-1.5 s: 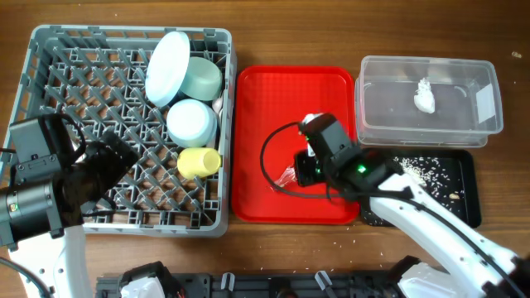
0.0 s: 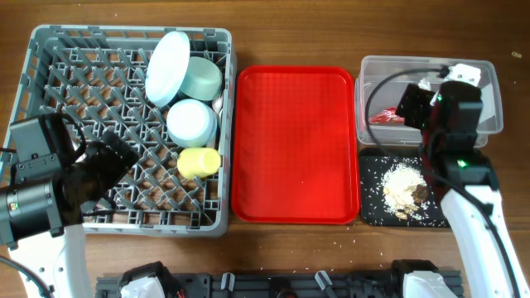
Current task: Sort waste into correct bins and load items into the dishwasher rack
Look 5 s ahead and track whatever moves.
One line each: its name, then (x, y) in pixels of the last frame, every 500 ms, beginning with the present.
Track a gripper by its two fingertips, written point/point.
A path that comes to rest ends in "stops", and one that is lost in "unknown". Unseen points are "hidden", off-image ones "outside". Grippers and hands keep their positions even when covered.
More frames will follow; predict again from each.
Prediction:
robot's left gripper: (97, 186)/(131, 149) (97, 186)/(131, 148) (97, 185)/(130, 148) (97, 185)/(131, 148) (97, 186)/(131, 149) (97, 186)/(131, 148) (104, 185)/(142, 152) (109, 176)/(147, 160) (133, 161)/(172, 154) (132, 157)/(178, 157) (132, 157)/(178, 157)
robot's right gripper: (415, 88)/(459, 99) (409, 96)/(459, 93) (456, 118)/(528, 126) (389, 145)/(439, 140) (375, 152)/(417, 150) stops

